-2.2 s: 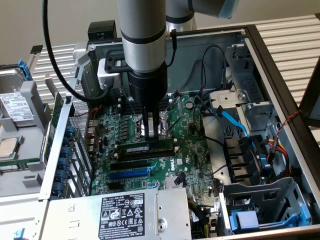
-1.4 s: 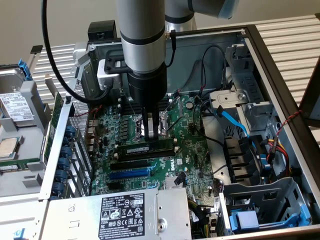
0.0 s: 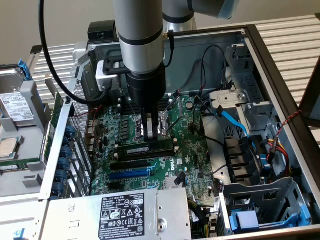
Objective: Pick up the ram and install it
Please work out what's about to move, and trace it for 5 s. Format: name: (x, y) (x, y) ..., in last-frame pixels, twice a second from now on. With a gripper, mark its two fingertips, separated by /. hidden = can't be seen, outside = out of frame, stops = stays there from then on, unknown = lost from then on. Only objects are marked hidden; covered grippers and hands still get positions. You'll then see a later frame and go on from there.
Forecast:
black two-finger gripper: (151, 145)/(151, 143) (151, 146)/(151, 143) (151, 146)/(151, 143) (151, 146)/(151, 143) (150, 147)/(150, 143) (150, 148)/(150, 141) (150, 148)/(150, 138) (150, 147)/(150, 136) stops

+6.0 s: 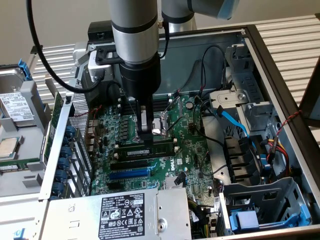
black two-finger gripper: (146, 142)/(146, 137) (145, 142)/(145, 138) (145, 142)/(145, 139) (145, 142)/(145, 139) (145, 143)/(145, 140) (145, 143)/(145, 141) (145, 143)/(145, 141) (145, 144)/(145, 142) stops

